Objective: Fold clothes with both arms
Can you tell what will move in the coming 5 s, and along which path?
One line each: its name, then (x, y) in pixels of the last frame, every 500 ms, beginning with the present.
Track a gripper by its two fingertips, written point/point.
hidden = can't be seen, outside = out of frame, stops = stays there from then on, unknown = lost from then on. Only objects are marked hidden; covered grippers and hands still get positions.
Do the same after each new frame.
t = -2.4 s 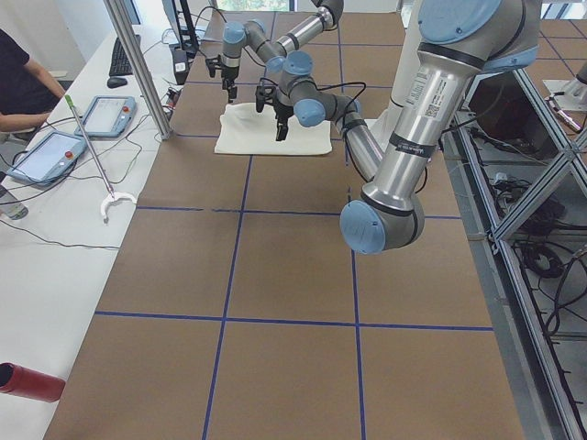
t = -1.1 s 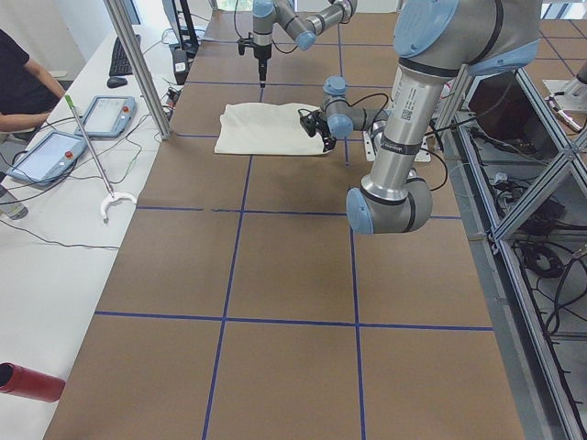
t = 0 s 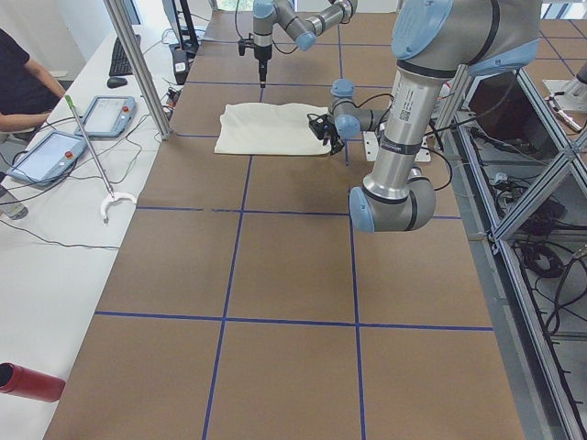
robot's left gripper: (332, 155)/(325, 145) (330, 155)/(325, 147) (327, 155)/(322, 147) (327, 155)/(321, 147) (328, 155)/(323, 147) (327, 155)/(322, 148) (324, 152)/(323, 151) (326, 147)/(326, 146) stops
robot's right gripper: (263, 88)/(264, 78) (263, 88)/(263, 78) (263, 88)/(263, 78) (263, 88)/(264, 78) (263, 88)/(264, 78) (263, 88)/(263, 78) (263, 88)/(263, 78) (268, 89)/(269, 79) (298, 101)/(304, 92) (320, 112)/(329, 104) (325, 117)/(333, 108)

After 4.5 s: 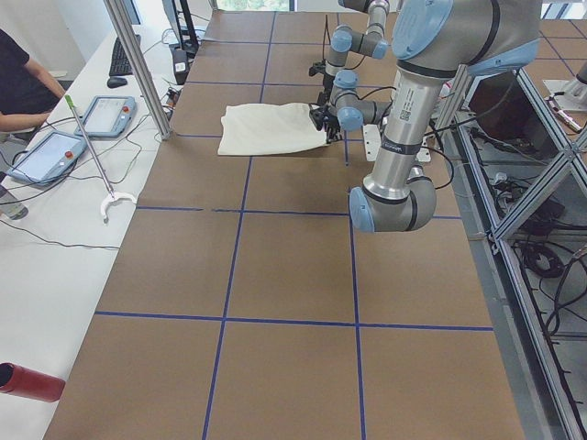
cream cloth garment: (273, 129) (273, 129) (273, 129) (273, 129) (274, 129) (280, 131) (286, 133) (293, 135) (301, 137) (286, 140) (279, 141)
robot's left gripper: (328, 143)/(328, 143) (328, 143)/(328, 143) (329, 144)/(328, 143) (329, 144)/(328, 143) (329, 144)/(328, 143) (329, 143)/(329, 143) (331, 140)/(331, 140) (354, 133)/(354, 133) (357, 126)/(357, 126) (317, 127)/(317, 127) (276, 137)/(276, 136)
robot's right gripper: (321, 112)/(330, 104) (324, 117)/(333, 108) (321, 116)/(330, 107) (321, 117)/(330, 108) (323, 117)/(327, 113) (323, 115)/(323, 115) (322, 114)/(322, 114) (338, 108)/(338, 108) (337, 106)/(337, 106) (298, 104)/(298, 104) (265, 111)/(265, 111)

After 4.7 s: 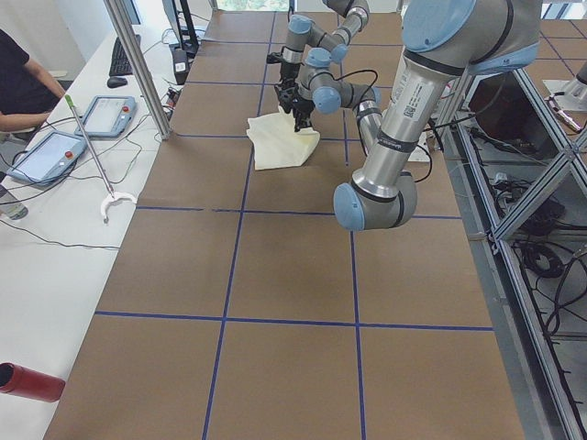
cream cloth garment: (281, 141) (277, 141) (274, 141) (271, 140) (270, 139) (269, 138) (271, 138) stops
robot's left gripper: (299, 131)/(299, 131) (270, 139)/(270, 138) (261, 146)/(257, 137) (259, 150)/(254, 131) (272, 153)/(268, 132) (275, 154)/(272, 133) (293, 145)/(291, 125) (311, 142)/(309, 121) (316, 148)/(314, 126) (273, 175)/(276, 152) (207, 222)/(219, 199)
robot's right gripper: (284, 106)/(284, 106) (259, 112)/(259, 112) (251, 115)/(256, 113) (244, 105)/(256, 100) (244, 86)/(254, 80) (245, 73)/(254, 65) (244, 70)/(253, 63) (244, 70)/(253, 62) (245, 66)/(253, 58) (254, 52)/(259, 44) (264, 31)/(265, 21)

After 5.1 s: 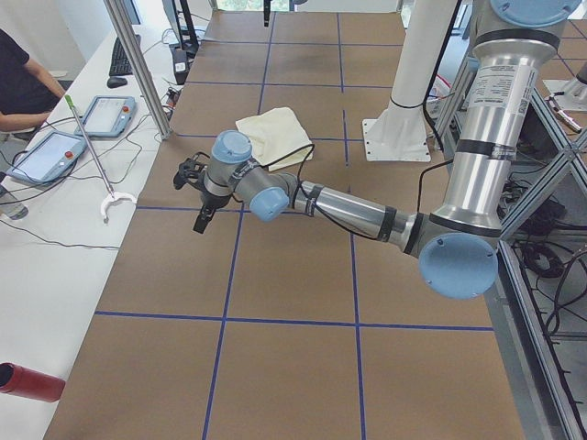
robot's left gripper: (199, 233)/(213, 209) (192, 273)/(215, 250) (215, 311)/(237, 283) (229, 343)/(249, 313) (250, 320)/(262, 288) (258, 306)/(266, 275) stops
robot's right gripper: (267, 26)/(267, 16) (288, 15)/(286, 6) (294, 13)/(292, 5) (299, 14)/(298, 7) (300, 15)/(300, 8) (303, 15)/(303, 8) (303, 8)/(304, 2) stops

